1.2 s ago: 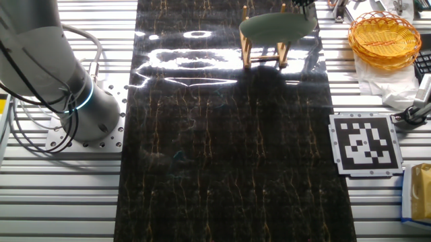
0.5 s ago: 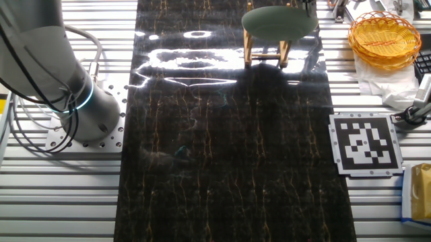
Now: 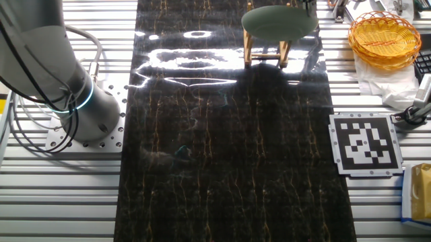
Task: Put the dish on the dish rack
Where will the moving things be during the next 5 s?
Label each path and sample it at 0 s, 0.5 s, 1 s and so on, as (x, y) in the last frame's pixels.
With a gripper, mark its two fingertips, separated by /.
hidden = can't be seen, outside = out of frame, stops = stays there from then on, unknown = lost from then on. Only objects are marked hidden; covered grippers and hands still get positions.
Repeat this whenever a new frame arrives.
pale green dish: (279, 23) (274, 25) (273, 25) (274, 25) (274, 26) (274, 30) stops
gripper: (309, 15)/(309, 15) (304, 15)/(313, 16) (301, 12)/(317, 16) (303, 13)/(313, 17) (303, 10)/(313, 19) (305, 4)/(313, 19) (307, 0)/(315, 17) (303, 5)/(310, 18) (299, 18)/(299, 19) (281, 39)/(281, 39) (276, 43)/(276, 43)

